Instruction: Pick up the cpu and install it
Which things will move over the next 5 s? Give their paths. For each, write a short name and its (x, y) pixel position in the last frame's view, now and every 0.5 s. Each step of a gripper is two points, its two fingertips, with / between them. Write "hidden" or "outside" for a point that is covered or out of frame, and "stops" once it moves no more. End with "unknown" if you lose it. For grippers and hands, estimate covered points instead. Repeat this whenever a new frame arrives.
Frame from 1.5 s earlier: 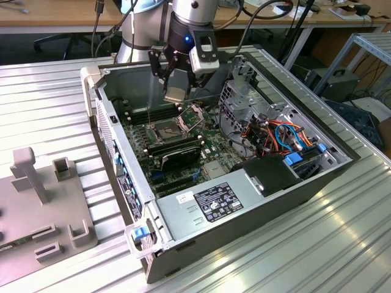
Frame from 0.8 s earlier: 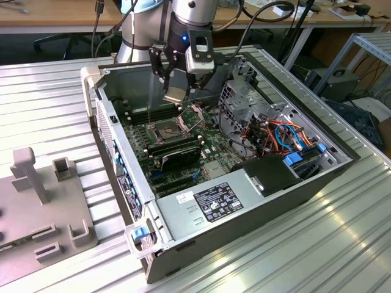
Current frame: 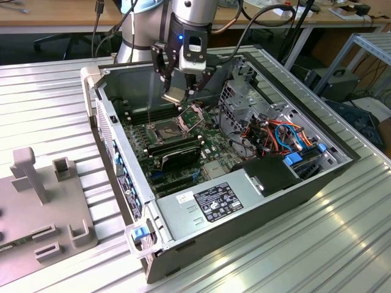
gripper: (185, 98)/(168, 90) (185, 99)/(169, 90) (185, 100)/(170, 90) (184, 100)/(171, 90) (184, 101)/(171, 89) (183, 101)/(172, 89) (183, 102)/(173, 89) (183, 102)/(173, 89) (182, 103)/(173, 90) (182, 105)/(173, 92) (181, 108)/(172, 95)

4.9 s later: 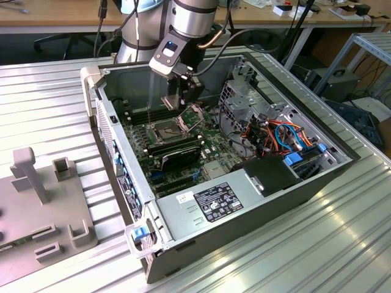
square silver CPU chip: (172, 102) (171, 105) (171, 109) (170, 112) (170, 113) (169, 114) (169, 115) (169, 115) stops
gripper: (181, 108)/(172, 95) (181, 110)/(172, 98) (180, 114)/(171, 101) (179, 117)/(171, 105) (179, 119)/(170, 107) stops

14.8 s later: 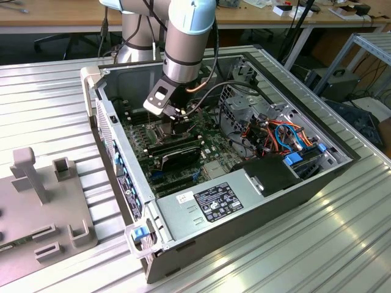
gripper: (174, 135)/(167, 123) (174, 135)/(167, 123) (174, 136)/(167, 123) (174, 136)/(167, 124) (174, 136)/(167, 124) (174, 136)/(166, 123) (175, 137)/(166, 122) (175, 137)/(166, 121) (175, 135)/(166, 119) (176, 132)/(167, 116) (177, 129)/(167, 113)

